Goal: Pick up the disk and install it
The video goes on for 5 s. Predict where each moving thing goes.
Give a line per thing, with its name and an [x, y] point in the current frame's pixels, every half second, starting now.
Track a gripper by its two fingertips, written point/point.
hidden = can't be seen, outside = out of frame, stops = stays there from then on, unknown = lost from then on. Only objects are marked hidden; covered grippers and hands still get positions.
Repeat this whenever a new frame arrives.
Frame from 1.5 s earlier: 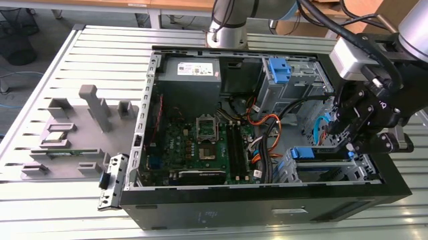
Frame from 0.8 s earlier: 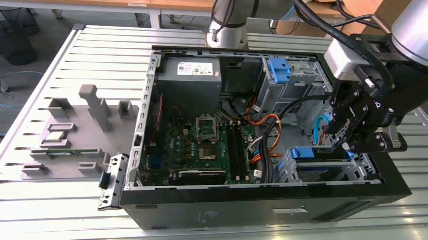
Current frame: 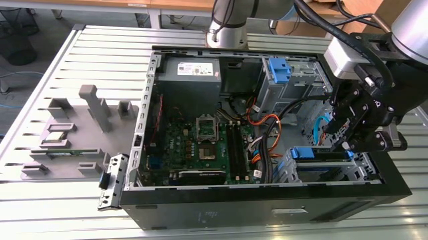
gripper: [331, 131]/[338, 148] [331, 130]/[338, 148] [332, 130]/[339, 147] [332, 128]/[339, 145] [331, 126]/[338, 143] [331, 124]/[338, 142] [329, 119]/[335, 136] [327, 116]/[333, 132] [328, 115]/[335, 131] [332, 114]/[339, 130] [333, 115]/[339, 130]

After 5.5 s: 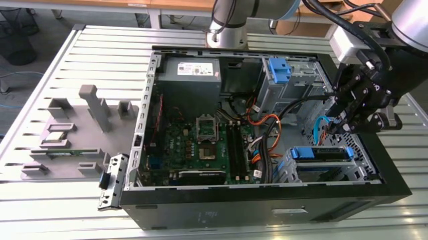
gripper: [332, 115]/[339, 130] [332, 115]/[339, 130] [332, 115]/[339, 130] [333, 117]/[338, 128] [333, 116]/[338, 128] [334, 116]/[339, 127] [334, 116]/[339, 127] [334, 117]/[338, 126] stops

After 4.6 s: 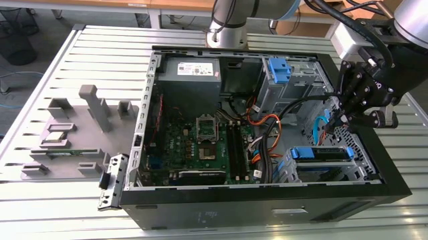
gripper: [336, 121]/[336, 121] [335, 119]/[337, 124] [334, 119]/[337, 126] [334, 120]/[337, 126] [334, 120]/[337, 126] [335, 123]/[335, 123] [335, 123]/[335, 123] [335, 122]/[336, 124] [333, 118]/[337, 128] [333, 121]/[337, 131] [333, 124]/[337, 134]

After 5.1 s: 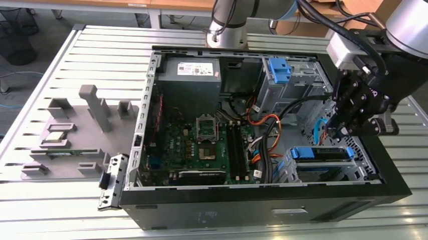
gripper: [333, 125]/[337, 135] [334, 126]/[338, 136] [334, 127]/[338, 136] [335, 130]/[337, 133] [335, 130]/[337, 133] [335, 131]/[336, 134] [334, 133]/[336, 136] [332, 135]/[333, 138] [333, 136]/[334, 139] stops

